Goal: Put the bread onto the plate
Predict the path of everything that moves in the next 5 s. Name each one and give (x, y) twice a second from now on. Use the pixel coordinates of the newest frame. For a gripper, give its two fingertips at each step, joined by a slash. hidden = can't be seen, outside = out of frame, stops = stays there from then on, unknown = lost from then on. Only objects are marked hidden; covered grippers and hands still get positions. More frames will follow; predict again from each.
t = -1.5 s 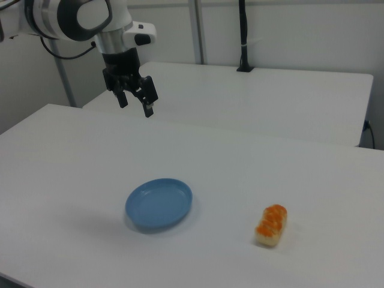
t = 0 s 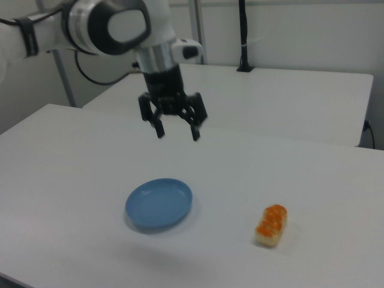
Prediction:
orange-topped bread: (272, 225) (272, 225) (271, 225) (270, 225) (269, 224) (246, 202) (221, 182) (185, 182) (150, 182) (152, 189) (156, 196)
gripper: (195, 138)/(163, 136) (249, 177)/(216, 174) (274, 209)/(244, 196) (283, 223)/(254, 210) (279, 226)/(259, 218) (271, 218)/(264, 215) (220, 173)/(212, 170) (160, 156)/(153, 153) (151, 180)/(145, 177) (160, 191)/(154, 188) (168, 195)/(151, 188)

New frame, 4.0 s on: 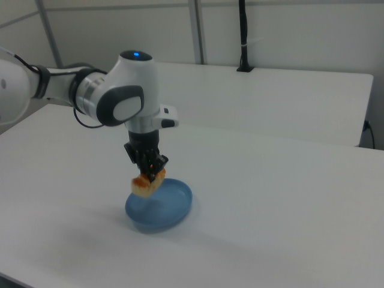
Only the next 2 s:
orange-topped bread: (149, 182) (152, 189) (156, 196) stops
gripper: (151, 181)/(145, 178) (160, 192)/(154, 189) (168, 195)/(151, 188) (173, 175)/(150, 164) (155, 128)/(132, 115)

